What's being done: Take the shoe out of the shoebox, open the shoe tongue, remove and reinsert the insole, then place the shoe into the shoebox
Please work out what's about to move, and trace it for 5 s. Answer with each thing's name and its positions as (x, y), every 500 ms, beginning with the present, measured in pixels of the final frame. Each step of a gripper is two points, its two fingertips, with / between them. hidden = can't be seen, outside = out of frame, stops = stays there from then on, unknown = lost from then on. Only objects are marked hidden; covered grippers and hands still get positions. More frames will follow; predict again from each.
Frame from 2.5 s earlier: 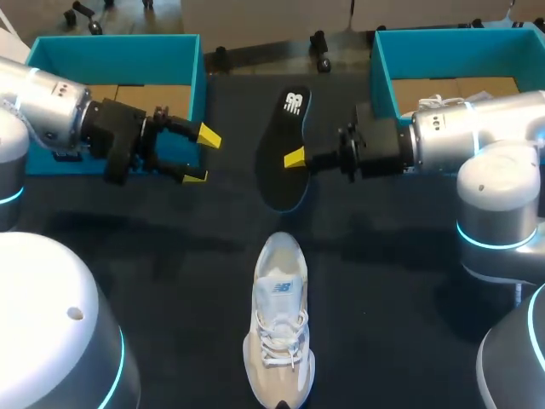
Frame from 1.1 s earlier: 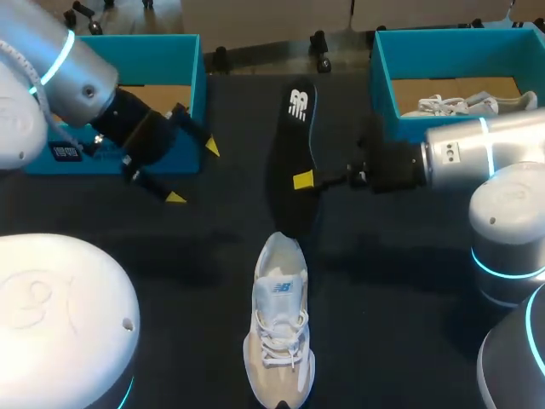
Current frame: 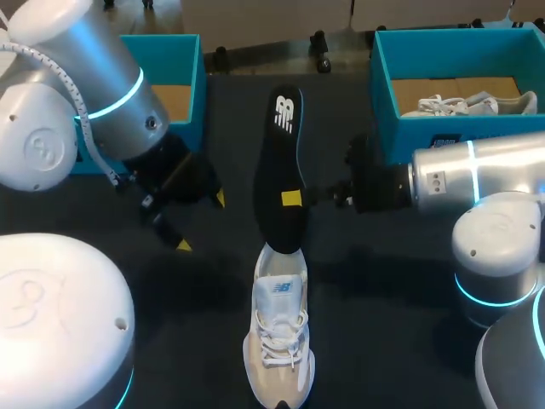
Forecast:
black insole: (281, 173) (277, 181) (274, 185) (272, 190) (271, 195) (272, 198) (272, 201) (274, 205) (275, 209) (278, 212) (280, 211)
robot's left gripper: (217, 210)/(189, 249) (217, 241)/(192, 277) (225, 241)/(200, 276) (230, 250)/(208, 286) (233, 258)/(216, 297) (233, 259)/(218, 298) (236, 261)/(223, 301) stops
robot's right gripper: (283, 200)/(284, 200) (278, 213)/(279, 212) (277, 214)/(278, 213) (275, 222)/(275, 221) (271, 230)/(272, 229) (272, 231)/(273, 230) (273, 231)/(273, 230) (270, 233)/(270, 232) (270, 239)/(270, 238) (275, 237)/(275, 236) (278, 237)/(279, 237)

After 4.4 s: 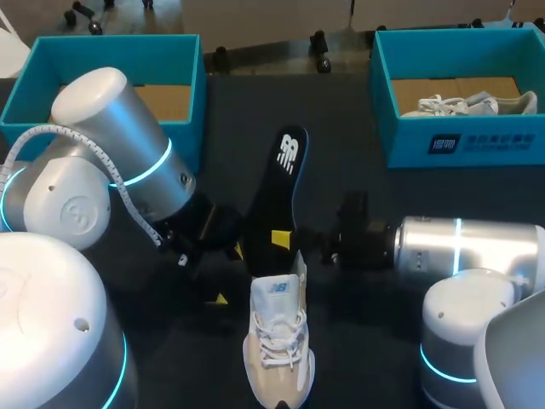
black insole: (277, 212) (281, 211) (279, 214) (276, 220) (279, 229) (281, 238) (277, 243) stops
robot's right gripper: (273, 238)/(273, 237) (278, 237)/(279, 236) (277, 239)/(278, 238) (275, 245)/(276, 245) (275, 250)/(276, 249) (281, 261)/(281, 261) (277, 269)/(277, 269) (275, 275)/(275, 274) (274, 273)/(275, 271) (272, 272)/(274, 265) (272, 255)/(274, 249)

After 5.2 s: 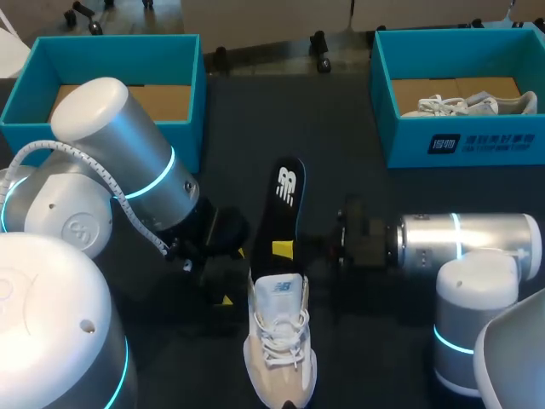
black insole: (278, 244) (276, 253) (274, 261) (275, 265) (276, 265) (277, 266) (279, 273) (278, 278) (277, 283) (276, 289) (275, 298)
robot's right gripper: (273, 249)/(275, 244) (274, 251)/(275, 251) (272, 267)/(273, 266) (267, 272)/(268, 271) (264, 263)/(267, 258) (266, 252)/(269, 247) (271, 254)/(272, 253) (269, 272)/(269, 272) (265, 268)/(269, 262) (266, 254)/(269, 250) (270, 257)/(270, 257)

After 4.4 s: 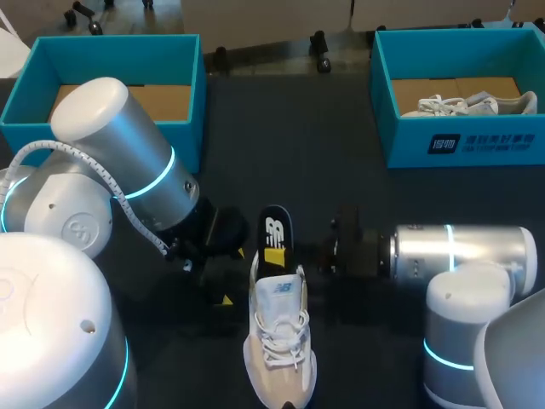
black insole: (276, 287) (275, 296) (275, 305) (274, 304) (275, 307) (276, 315) (275, 319) (276, 320) (276, 322) (277, 325) (277, 327)
robot's right gripper: (265, 256)/(268, 251) (270, 255)/(270, 254) (265, 273)/(266, 272) (261, 266)/(265, 262) (268, 253)/(269, 252) (266, 267)/(267, 267) (265, 273)/(266, 273) (266, 263)/(271, 260) (271, 264)/(272, 264) (266, 276)/(267, 276) (264, 264)/(277, 256)

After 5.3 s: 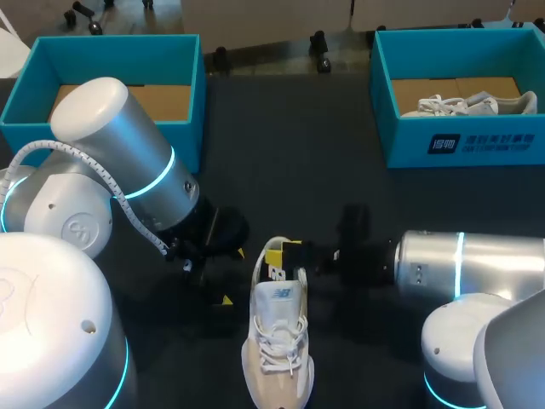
robot's left gripper: (238, 260)/(228, 302) (231, 251)/(218, 292) (208, 223)/(190, 262) (194, 206)/(168, 244) (190, 192)/(160, 228) (175, 174)/(142, 205) (174, 165)/(140, 194) (167, 155)/(134, 185) (161, 147)/(130, 176) stops
robot's right gripper: (267, 257)/(281, 250) (279, 248)/(293, 245) (285, 245)/(289, 245) (285, 245)/(285, 245) (280, 241)/(280, 241) (286, 243)/(286, 243) (284, 252)/(284, 252) (277, 252)/(277, 252) (276, 257)/(276, 257) (274, 260)/(274, 260) (268, 268)/(268, 268)

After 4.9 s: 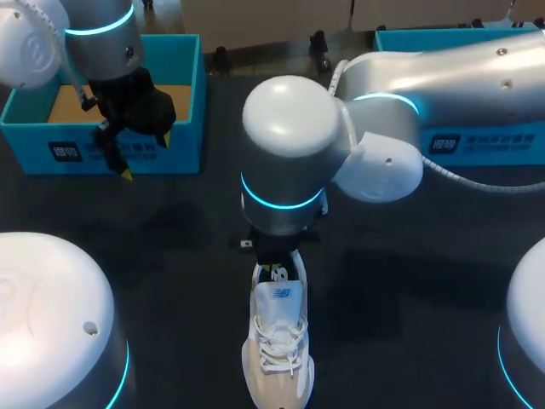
white sneaker: (278, 329) (278, 329) (278, 328) (278, 328) (278, 326) (277, 323) (276, 320) (276, 316) stops
robot's right gripper: (269, 266)/(269, 266) (268, 274)/(268, 274) (269, 276)/(269, 276) (291, 266)/(291, 266) (293, 275)/(293, 275) (286, 265)/(286, 265) (283, 265)/(283, 265) (283, 269)/(283, 269) (277, 268)/(277, 268) (270, 272)/(270, 272) (275, 275)/(275, 275)

